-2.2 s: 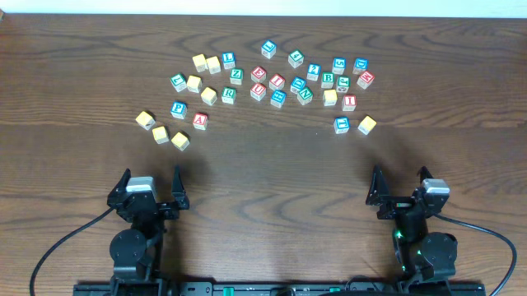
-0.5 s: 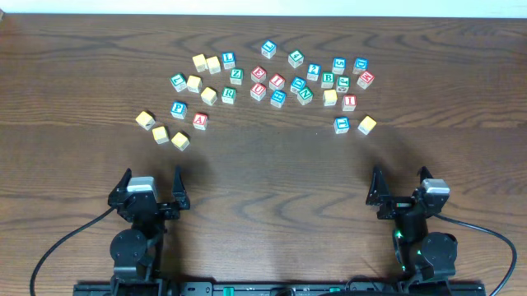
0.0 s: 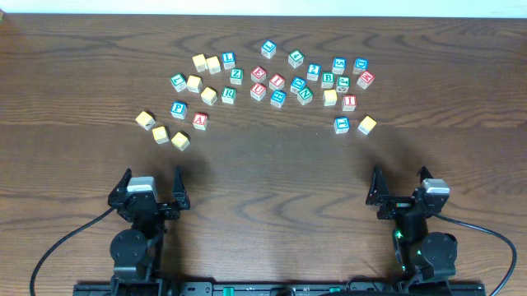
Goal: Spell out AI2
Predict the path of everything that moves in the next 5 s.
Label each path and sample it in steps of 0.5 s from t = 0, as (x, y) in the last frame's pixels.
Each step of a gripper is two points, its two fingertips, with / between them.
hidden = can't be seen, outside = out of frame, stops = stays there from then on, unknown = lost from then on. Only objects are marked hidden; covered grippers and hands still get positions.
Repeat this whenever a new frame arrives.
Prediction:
robot's left gripper: (132, 170)/(176, 167) (132, 170)/(176, 167) (132, 170)/(176, 167) (132, 170)/(176, 167) (132, 170)/(176, 167) (131, 170)/(176, 167) (134, 170)/(177, 168) (129, 134)/(175, 133) (126, 92)/(175, 96) (141, 62)/(189, 67) (149, 67)/(194, 69)
robot's right gripper: (377, 166)/(419, 167) (377, 166)/(419, 167) (377, 166)/(419, 167) (377, 166)/(419, 167) (377, 166)/(419, 167) (385, 163)/(429, 168) (388, 163)/(432, 168) (385, 154)/(431, 156) (368, 126)/(415, 122) (356, 102)/(401, 96) (353, 101)/(397, 94)

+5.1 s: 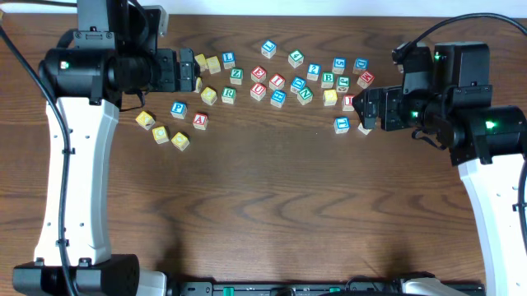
red letter A block: (200, 121) (200, 121) (200, 121) (200, 121) (200, 121) (201, 121) (203, 122) (220, 134) (235, 142) (239, 135) (240, 134)
robot's left gripper: (152, 67)/(196, 69) (176, 77)/(204, 77) (184, 104)/(209, 104) (188, 115)/(211, 115) (193, 118)/(212, 118) (196, 123)/(210, 123) (197, 125)/(208, 124) (210, 131)/(220, 130) (231, 143)/(241, 144) (235, 136)/(245, 137) (232, 135)/(249, 137)

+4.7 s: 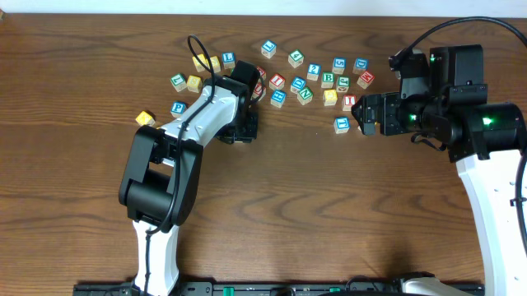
red letter I block: (349, 103) (349, 103) (349, 103) (349, 103) (349, 103) (349, 103) (350, 103) (351, 103) (355, 101) (308, 102) (272, 116)
robot's left gripper: (235, 136)/(245, 137) (229, 136)/(251, 138) (224, 104)/(253, 107) (166, 71)/(202, 69) (154, 73)/(190, 69) (157, 75)/(192, 71) (157, 75)/(192, 71) (157, 75)/(192, 71) (157, 75)/(192, 71) (156, 75)/(192, 71) (156, 80)/(191, 76)
robot's right gripper: (353, 110)/(396, 105) (353, 110)/(396, 104) (353, 104)/(396, 98) (351, 83)/(390, 83) (355, 80)/(374, 81) (349, 88)/(365, 89) (344, 99)/(360, 100) (347, 100)/(356, 100) (351, 96)/(358, 96) (304, 86)/(312, 85) (265, 116)/(273, 116)

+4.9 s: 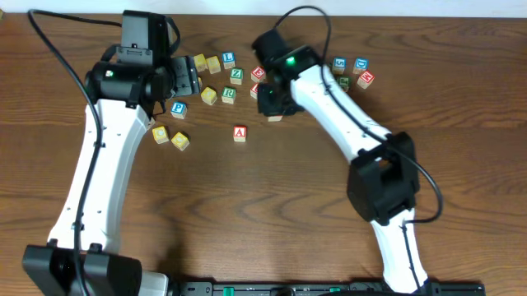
red letter I block: (275, 113) (260, 125) (254, 132) (256, 133) (257, 136) stops
robot's right gripper: (270, 112)/(277, 111) (256, 122)/(263, 123) (252, 130)/(259, 130) (253, 131)/(261, 131) (253, 132)/(263, 132) (252, 132)/(264, 133) (255, 126)/(270, 125) (254, 128)/(268, 123) (265, 57)/(285, 54) (304, 40)/(321, 42) (310, 49)/(324, 52)

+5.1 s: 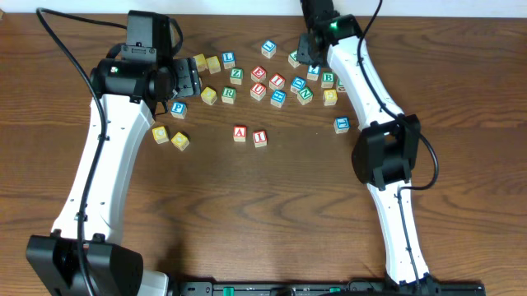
blue number 2 block: (314, 72) (314, 72) (314, 72) (315, 71) (319, 66) (311, 80) (285, 121) (279, 133) stops
robot's left gripper: (156, 80)/(191, 77) (156, 80)/(191, 77) (156, 80)/(191, 77) (156, 80)/(191, 77) (156, 80)/(191, 76) (156, 80)/(191, 76) (153, 79)/(188, 75) (152, 79)/(187, 75) (152, 80)/(187, 77) (162, 93)/(181, 89) (188, 111)/(189, 111)
robot's right gripper: (309, 54)/(323, 57) (309, 59)/(323, 61) (309, 64)/(323, 67) (311, 67)/(320, 68) (314, 61)/(321, 61) (308, 83)/(316, 83) (276, 123)/(283, 122) (275, 132)/(282, 131) (272, 133)/(285, 131) (278, 118)/(288, 117) (299, 115)/(299, 115)

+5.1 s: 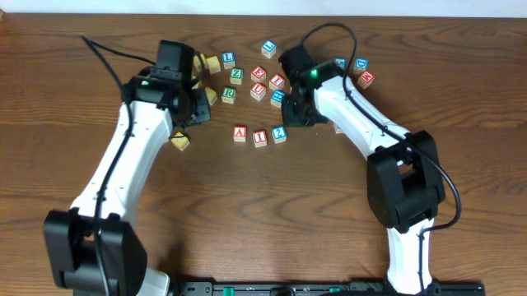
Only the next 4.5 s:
blue number 2 block: (279, 134) (278, 135) (274, 135) (269, 136) (266, 136) hidden hidden hidden hidden hidden
robot's left gripper: (192, 112)/(194, 112) (203, 118)/(204, 118) (203, 119)/(204, 118) (204, 116)/(206, 116) (194, 106)/(195, 105) (179, 106)/(180, 106) stops
robot's right gripper: (298, 121)/(298, 121) (290, 135)/(290, 135) (276, 140)/(276, 140) (277, 139)/(277, 139) (271, 127)/(271, 127) (246, 151)/(246, 151) (253, 156)/(253, 156) (253, 149)/(253, 149) (252, 144)/(252, 144) (255, 142)/(255, 142)

